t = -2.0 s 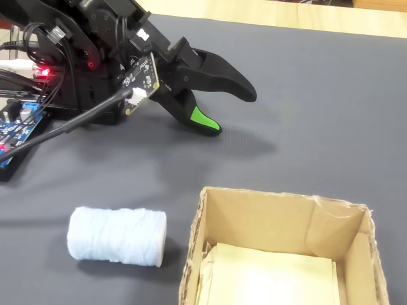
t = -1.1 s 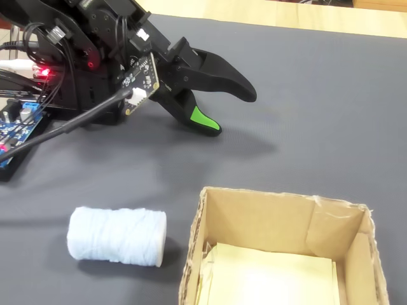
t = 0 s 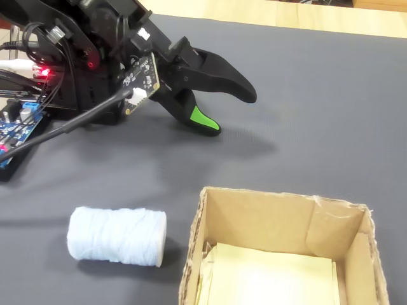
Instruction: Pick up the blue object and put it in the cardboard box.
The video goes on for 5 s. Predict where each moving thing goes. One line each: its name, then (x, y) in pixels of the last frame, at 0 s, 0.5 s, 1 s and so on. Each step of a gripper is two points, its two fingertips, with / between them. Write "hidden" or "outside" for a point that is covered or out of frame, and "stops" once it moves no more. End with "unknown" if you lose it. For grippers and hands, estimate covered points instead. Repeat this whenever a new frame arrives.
light blue spool of thread: (117, 236) (117, 236) (117, 236) (117, 236) (117, 236) (117, 236) (113, 247) (106, 250) (129, 214) (195, 170) (268, 243)
gripper: (242, 112)/(216, 128) (239, 118)/(210, 126) (249, 121)/(226, 121) (205, 168)/(199, 153) (176, 197)/(176, 177) (148, 228)/(150, 203) (131, 265)/(134, 236) (130, 260)/(132, 248) (149, 217)/(148, 218) (221, 165)/(214, 181) (281, 166)/(265, 178)

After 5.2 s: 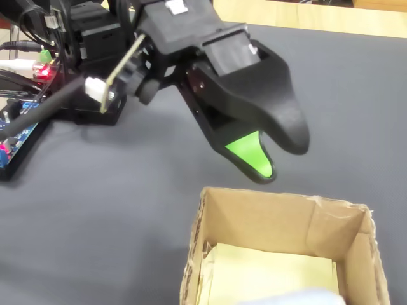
light blue spool of thread: (291, 304) (266, 275) (261, 268) stops
gripper: (303, 159)/(276, 175) (348, 91)/(313, 118) (321, 50)/(289, 79) (277, 79)/(249, 100) (252, 102)/(227, 118) (246, 105)/(221, 122) (244, 108)/(219, 124) stops

